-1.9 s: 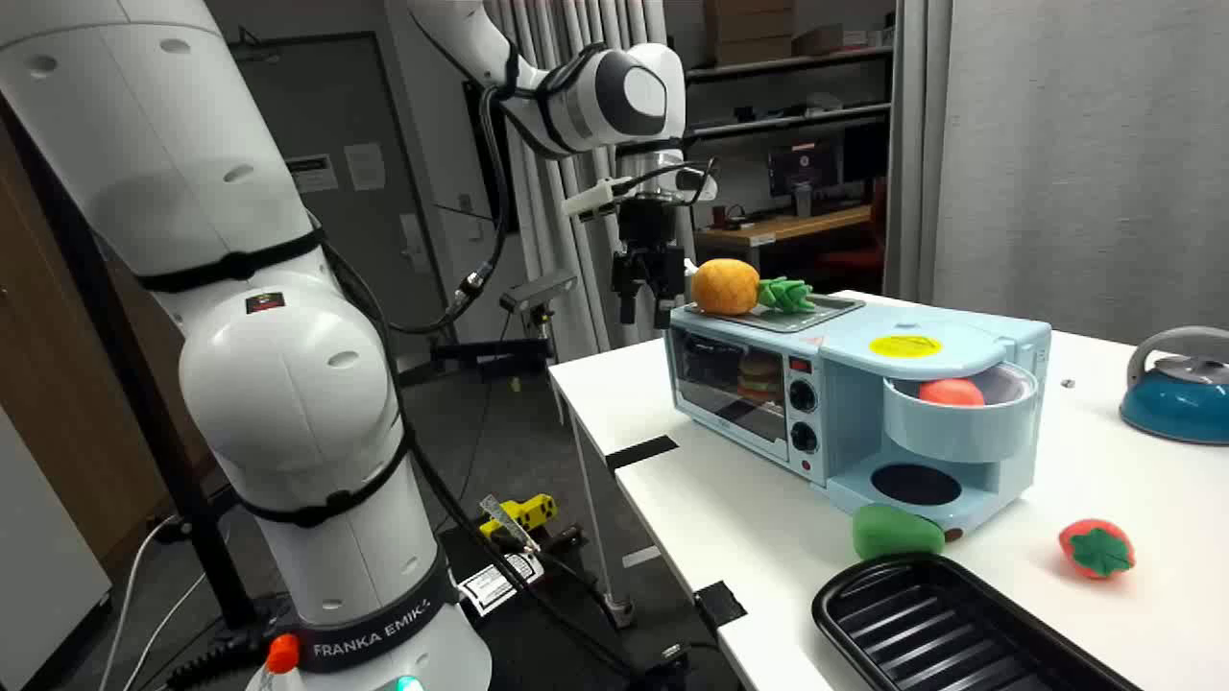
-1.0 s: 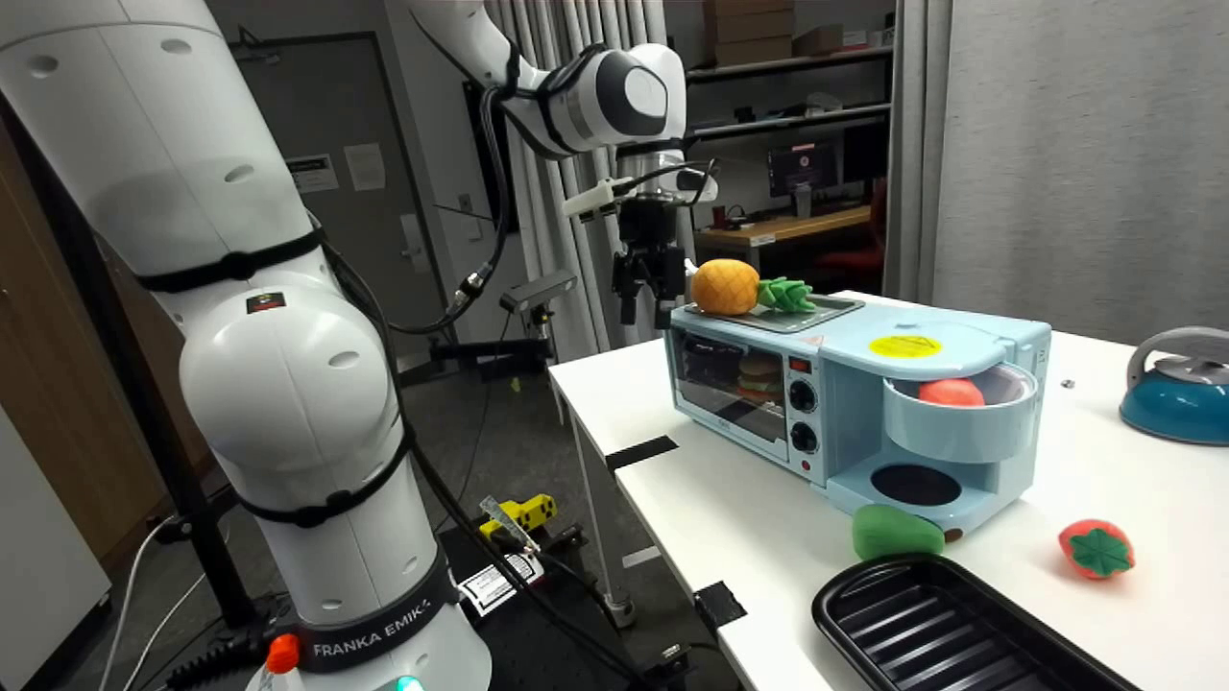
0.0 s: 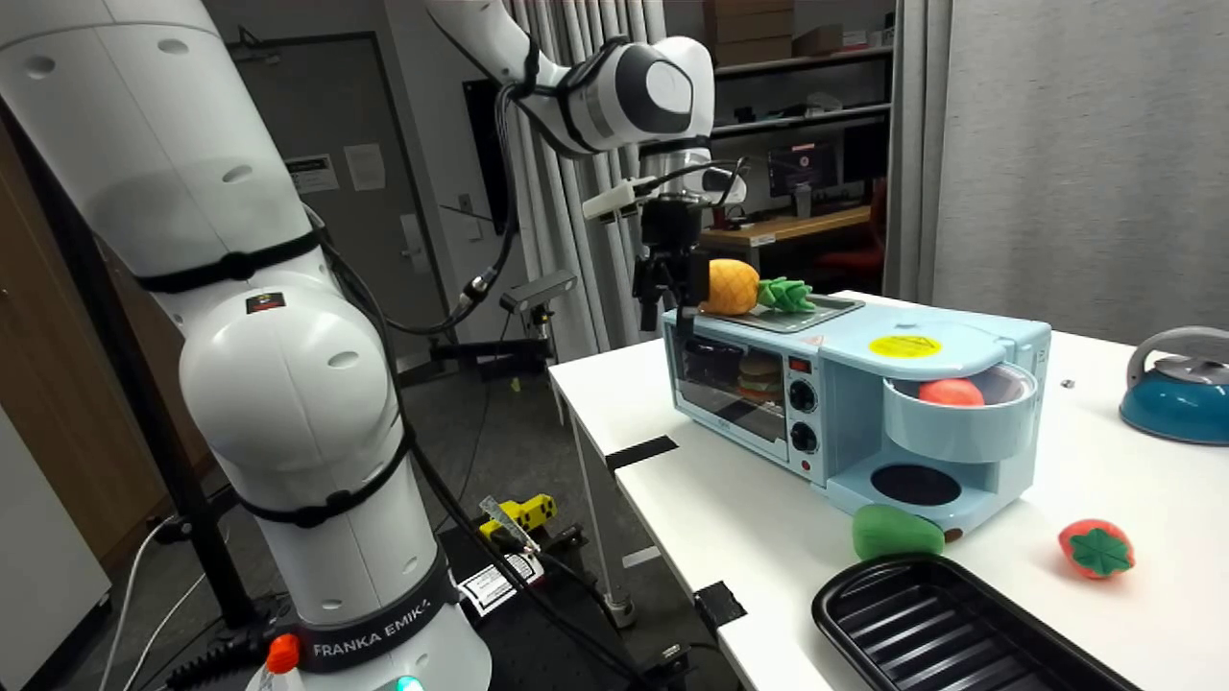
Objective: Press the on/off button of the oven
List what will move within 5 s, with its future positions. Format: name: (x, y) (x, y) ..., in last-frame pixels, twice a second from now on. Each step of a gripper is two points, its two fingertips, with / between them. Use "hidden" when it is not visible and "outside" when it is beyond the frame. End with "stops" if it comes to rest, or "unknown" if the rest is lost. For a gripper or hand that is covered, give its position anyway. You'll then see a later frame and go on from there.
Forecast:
gripper: (684, 335)/(651, 330) (703, 344)/(667, 336) (743, 348)/(697, 339) (776, 351)/(717, 347) (790, 360)/(723, 356) (790, 371)/(731, 368) (775, 373)/(756, 372) (765, 379)/(765, 379) (772, 377)/(771, 377) (781, 372)/(780, 372) (785, 368)/(785, 368)

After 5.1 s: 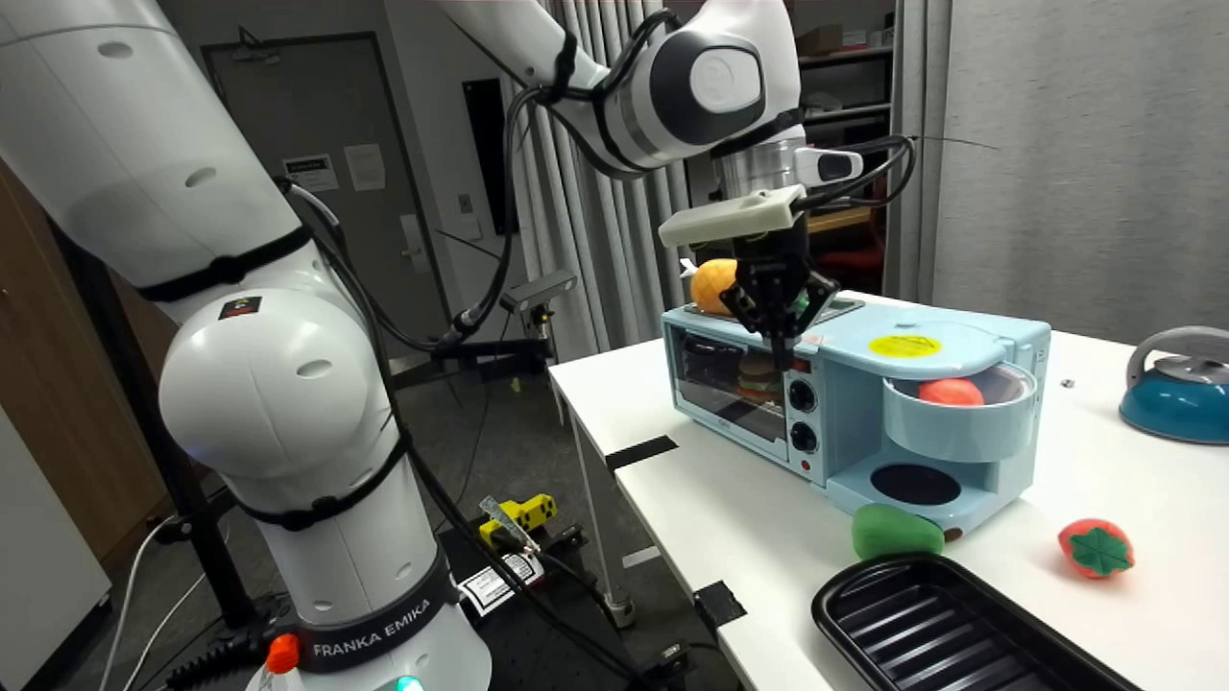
gripper: (787, 367)/(786, 367) (796, 363)/(795, 363) (794, 379)/(793, 379) (793, 374)/(792, 374) (793, 373)/(792, 373) (792, 366)/(792, 366) (795, 352)/(794, 352) (793, 347)/(793, 347) (772, 336)/(771, 336) (777, 320)/(777, 320) (780, 319)/(779, 319)

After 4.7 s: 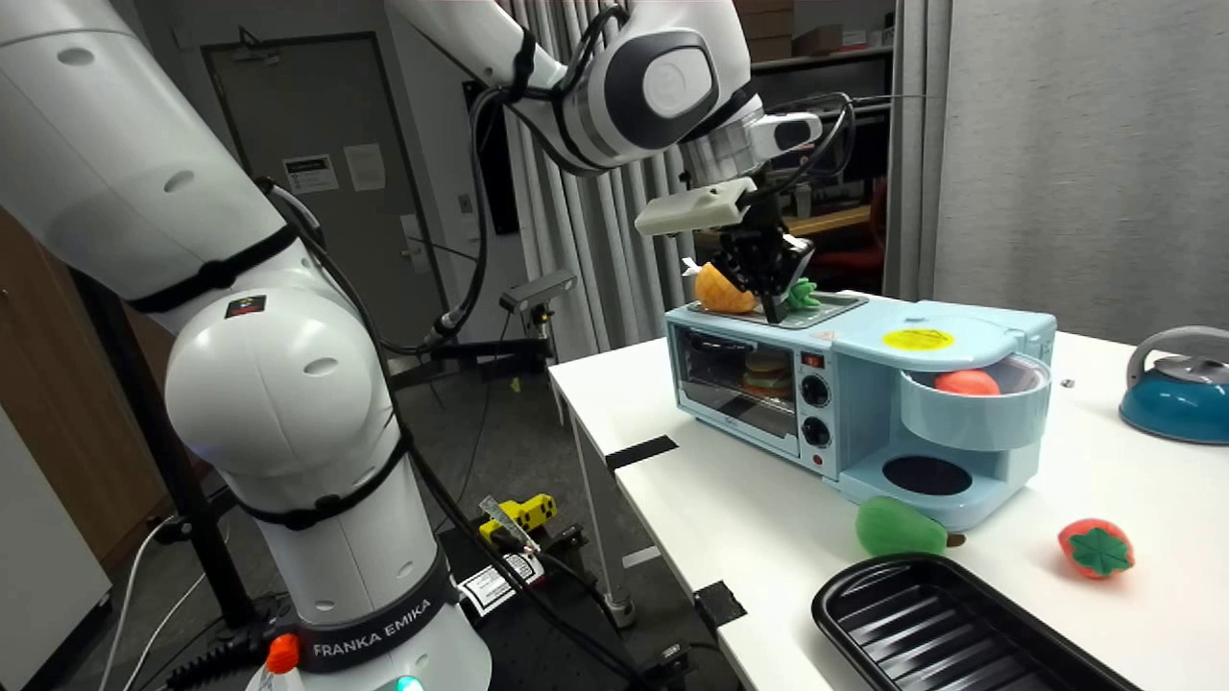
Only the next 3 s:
gripper: (778, 318)/(778, 318) (781, 319)/(778, 319) (796, 318)/(761, 316) (806, 310)/(746, 309) stops

